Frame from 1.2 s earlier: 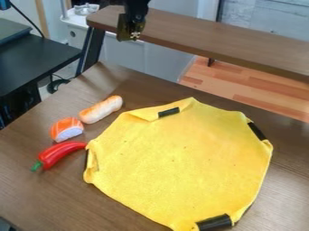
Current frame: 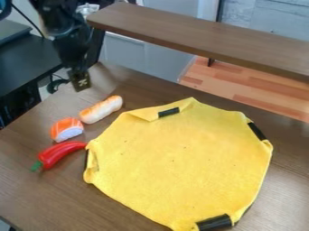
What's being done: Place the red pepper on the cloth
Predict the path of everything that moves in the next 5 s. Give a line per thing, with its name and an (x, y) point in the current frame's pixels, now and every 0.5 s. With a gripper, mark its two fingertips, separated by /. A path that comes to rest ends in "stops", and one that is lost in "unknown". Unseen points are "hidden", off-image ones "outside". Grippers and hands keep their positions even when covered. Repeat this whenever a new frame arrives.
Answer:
toy salmon sushi: (67, 130) (67, 130) (67, 130) (67, 130) (67, 131) (69, 133) (72, 136) stops
black robot gripper: (84, 90)/(76, 85) (73, 113)/(68, 105) (66, 128)/(63, 119) (65, 133)/(63, 122) (65, 138)/(64, 125) (77, 134)/(76, 123) (90, 130)/(87, 120) (78, 137)/(76, 127) (49, 150)/(48, 140) (53, 162)/(48, 149) (58, 173)/(49, 158)

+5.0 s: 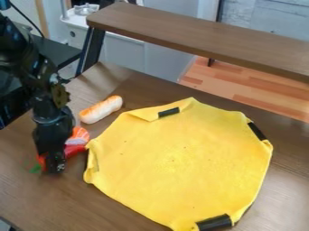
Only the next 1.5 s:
red toy chili pepper: (57, 156) (70, 151) (83, 146) (96, 140)
black robot gripper: (58, 173)/(49, 158) (71, 166)/(59, 154) (85, 159)/(70, 149) (98, 152)/(80, 145)

